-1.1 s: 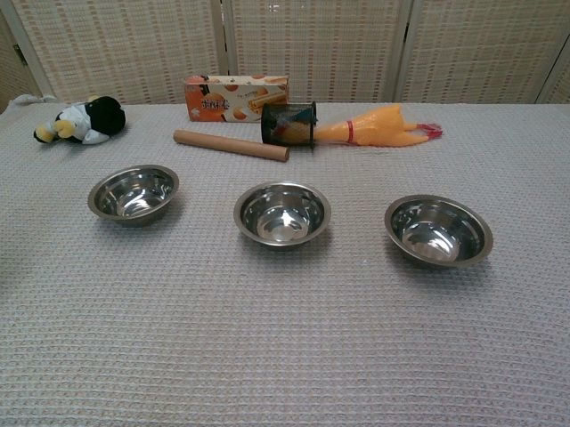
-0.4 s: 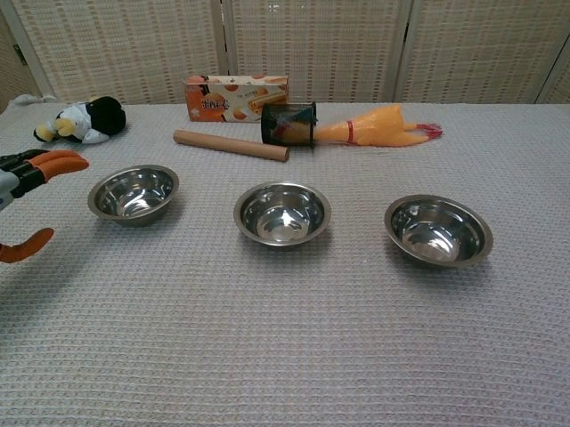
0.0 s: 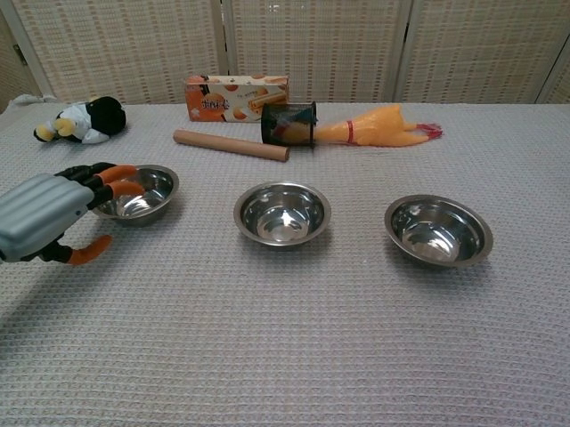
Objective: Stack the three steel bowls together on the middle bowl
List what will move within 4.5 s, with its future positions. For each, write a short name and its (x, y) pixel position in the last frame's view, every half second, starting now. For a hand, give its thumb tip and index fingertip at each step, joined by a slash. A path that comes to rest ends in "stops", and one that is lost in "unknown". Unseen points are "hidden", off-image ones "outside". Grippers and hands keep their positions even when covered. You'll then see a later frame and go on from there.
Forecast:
steel bowl: (134, 195) (130, 198) (152, 160) (265, 171) (283, 208) (283, 213) stops
steel bowl: (438, 231) (438, 231) (438, 231) (438, 231) (438, 231) (438, 231) (424, 214) (389, 171) (302, 197) (283, 210)
left robot hand: (110, 238)/(143, 191) (113, 227)/(119, 216) (131, 184)/(134, 169) (235, 197)/(242, 185) (228, 223)/(259, 183) (116, 220)/(150, 152) (0, 213)/(13, 139) outside outside outside
right robot hand: outside outside outside outside outside outside (460, 266)/(437, 229) (397, 216)/(393, 199) (330, 221)/(308, 185) (434, 212)/(404, 119)

